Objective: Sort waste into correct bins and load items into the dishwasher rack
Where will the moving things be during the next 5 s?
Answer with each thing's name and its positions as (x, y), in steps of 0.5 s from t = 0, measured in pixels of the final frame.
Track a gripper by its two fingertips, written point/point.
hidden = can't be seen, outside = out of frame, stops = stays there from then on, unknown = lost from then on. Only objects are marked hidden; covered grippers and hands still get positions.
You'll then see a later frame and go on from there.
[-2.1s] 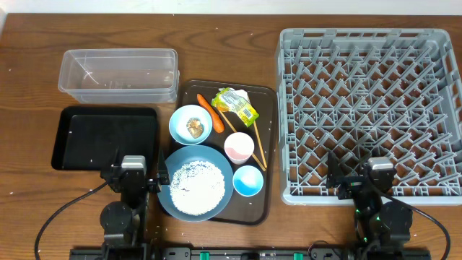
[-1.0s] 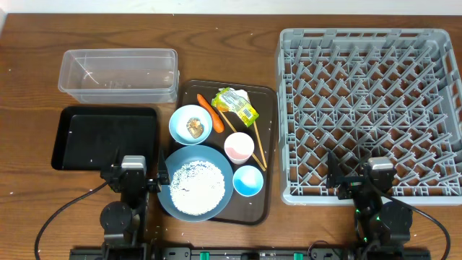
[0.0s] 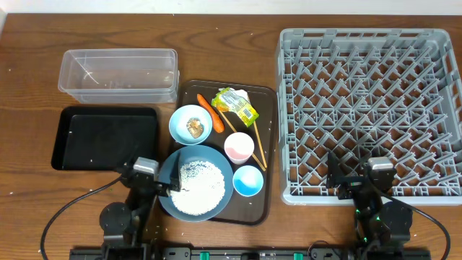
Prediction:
robot's left gripper: (143, 143)/(180, 154) (150, 134)/(186, 148) (148, 107)/(184, 115) (151, 97)/(184, 101) (152, 97)/(188, 103) (191, 112)/(223, 123) (204, 121)/(218, 125) (207, 128)/(215, 131) (211, 128)/(212, 128) (210, 118)/(211, 118) (206, 108)/(209, 110)
robot's right gripper: (330, 154)/(369, 150) (330, 154)/(369, 150) (336, 150)/(376, 148) (343, 137)/(385, 135) (337, 93)/(379, 87) (325, 62)/(361, 58) (329, 62)/(354, 59) (331, 62)/(357, 59) stops

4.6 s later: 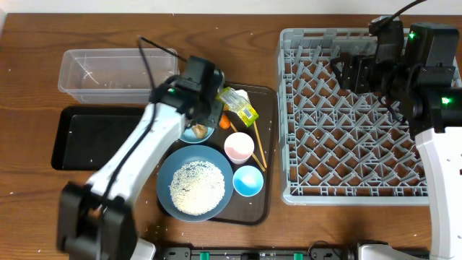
light blue bowl: (193, 123) (193, 123) (193, 123) (193, 123) (192, 119) (193, 120) (195, 122) (194, 121) (193, 117) hidden (128, 112)
brown food scrap: (199, 129) (199, 129) (199, 129) (199, 129) hidden hidden (196, 129) (195, 130) hidden hidden (125, 118)
robot's left gripper: (211, 110)/(212, 110) (205, 113)/(211, 115) (203, 125)/(217, 133) (209, 132)/(213, 135) (209, 124)/(211, 125) (204, 118)/(216, 125) (207, 121)/(219, 130) (211, 121)/(218, 125) (211, 125)/(212, 125) (197, 97)/(198, 98) (143, 100)/(144, 100)

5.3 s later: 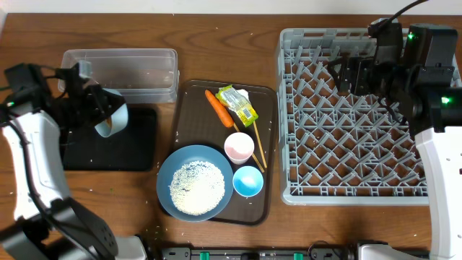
light blue bowl: (109, 113) (110, 119) (109, 118) (114, 111) (143, 102) (180, 112) (195, 122) stops
brown food scrap: (108, 119) hidden hidden (77, 149) stops
robot's left gripper: (122, 99)/(122, 99) (112, 106)/(112, 106) (107, 105)/(107, 105) (113, 102)/(113, 101) (169, 101)/(170, 102) (205, 121)/(206, 121) (203, 121)/(220, 133) (191, 126)/(214, 136) (194, 170)/(223, 183) (199, 191)/(226, 200) (207, 200)/(225, 206)
robot's right gripper: (330, 65)/(361, 63) (329, 67)/(360, 65) (330, 67)/(361, 65) (330, 67)/(362, 65) (330, 67)/(362, 65) (330, 68)/(362, 67) (330, 68)/(362, 67) (329, 68)/(362, 66) (329, 69)/(362, 67) (328, 75)/(360, 74) (326, 77)/(358, 77)

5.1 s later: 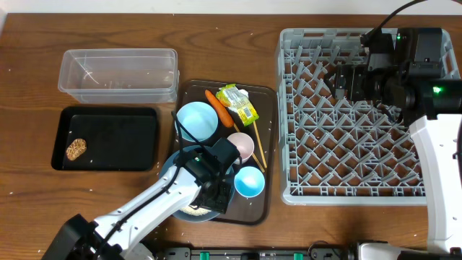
dark blue plate: (196, 183) (196, 183) (195, 183) (194, 184) (188, 184) (186, 173) (173, 154) (147, 126) (118, 110) (107, 105) (103, 105)
white rice: (199, 188) (198, 188) (197, 188) (196, 188) (190, 187) (193, 181) hidden (147, 129) (123, 117) (114, 121) (111, 135)
light blue cup: (249, 181) (249, 180) (250, 179) (253, 173) (253, 175) (243, 183) (243, 185) (245, 188) stops
robot's left gripper: (207, 201)/(225, 207) (210, 202)/(233, 211) (218, 212)/(230, 220) (218, 209)/(225, 213) (219, 204)/(220, 205) (221, 186)/(222, 187) (213, 157)/(214, 157) (184, 122)/(185, 122) (151, 93)/(152, 93) (127, 88)/(128, 88) (118, 92)/(119, 92)

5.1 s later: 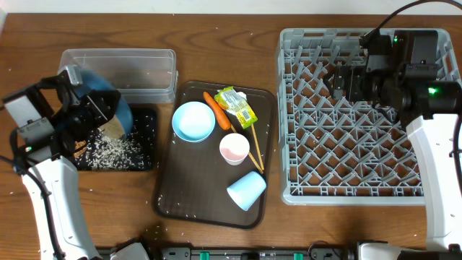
light blue bowl: (193, 122) (193, 122) (193, 122) (193, 122) (193, 122) (193, 122) (194, 121) (197, 115) (199, 108) stops
dark blue plate: (103, 105) (105, 105) (113, 105) (115, 110) (113, 108) (124, 116) (168, 152) (190, 160) (193, 165) stops
pink cup: (235, 149) (235, 149) (235, 149) (235, 149) (235, 149) (235, 149) (235, 149) (238, 149) (253, 150) (258, 162) (256, 163)
robot's left gripper: (116, 92)/(117, 92) (109, 98)/(109, 97) (117, 99)/(118, 98) (111, 104)/(111, 104) (112, 105)/(112, 105) (141, 112)/(141, 112) (193, 150)/(193, 150) (223, 165)/(224, 165) (209, 161)/(237, 167) (174, 132)/(211, 134) (144, 130)/(182, 125)
robot's right gripper: (325, 78)/(359, 77) (325, 78)/(359, 77) (325, 79)/(359, 79) (325, 79)/(359, 79) (325, 80)/(359, 79) (325, 79)/(359, 79) (325, 78)/(359, 78) (325, 79)/(359, 78) (323, 75)/(358, 74) (267, 80)/(298, 69) (216, 121)/(239, 107)

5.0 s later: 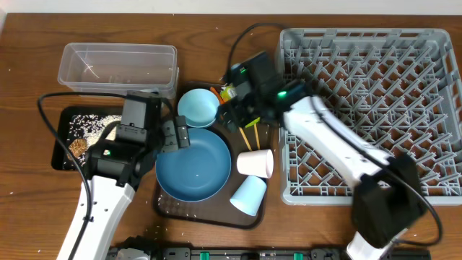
dark blue plate: (193, 165) (195, 164) (201, 166) (204, 170) (206, 174) (208, 179) (230, 158) (263, 121) (297, 84) (324, 65) (337, 61)
pink cup: (256, 163) (256, 163) (256, 157) (256, 147) (257, 149) (260, 153) (259, 149) (255, 140) (252, 131) stops
light blue cup: (249, 195) (249, 195) (246, 199) (241, 204) (249, 206) (258, 209) (252, 205) (234, 198) (217, 190) (202, 188) (193, 188)
robot's left gripper: (144, 130)/(182, 125) (144, 134)/(181, 129) (145, 135)/(181, 130) (143, 135)/(179, 130) (143, 135)/(179, 130) (143, 135)/(179, 130) (143, 135)/(179, 130) (148, 130)/(184, 125) (154, 129)/(190, 123) (143, 131)/(179, 124) (143, 131)/(179, 124)
robot's right gripper: (216, 121)/(239, 107) (220, 146)/(233, 133) (225, 147)/(225, 147) (222, 117)/(222, 117) (218, 135)/(230, 122) (226, 158)/(227, 157) (226, 146)/(226, 146) (244, 97)/(244, 97) (293, 69)/(293, 69) (351, 60)/(351, 60) (409, 36)/(409, 36)

